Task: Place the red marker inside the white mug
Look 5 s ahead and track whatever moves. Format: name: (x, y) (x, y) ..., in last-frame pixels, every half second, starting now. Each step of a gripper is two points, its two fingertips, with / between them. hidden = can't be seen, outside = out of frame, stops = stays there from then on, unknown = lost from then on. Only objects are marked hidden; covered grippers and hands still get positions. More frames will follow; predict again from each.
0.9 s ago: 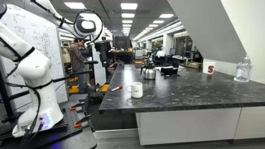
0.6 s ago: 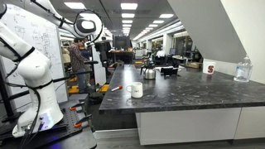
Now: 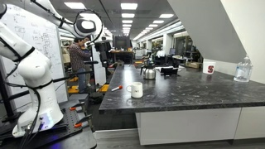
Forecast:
red marker: (117, 89) (117, 89) (117, 89) (117, 89) (117, 89) (117, 88) (118, 88) (122, 86) (132, 77) (138, 70) (140, 72)
gripper: (106, 67)/(104, 67) (108, 69)/(105, 68) (116, 74)/(111, 73) (122, 81)/(117, 79) (121, 86)/(115, 84) (119, 89)/(114, 88) (119, 88)/(118, 87) (123, 86)/(121, 86) (134, 76)/(132, 76) (140, 69)/(139, 69) (142, 71)/(140, 71)

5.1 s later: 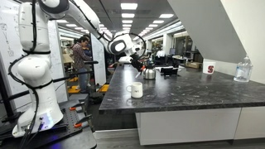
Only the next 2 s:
red marker: (140, 72) (140, 77) (139, 79) (138, 83) (137, 88)
gripper: (142, 71)/(140, 71) (142, 75)/(140, 75) (141, 78)/(139, 78) (142, 80)/(140, 79) (142, 80)/(137, 79)

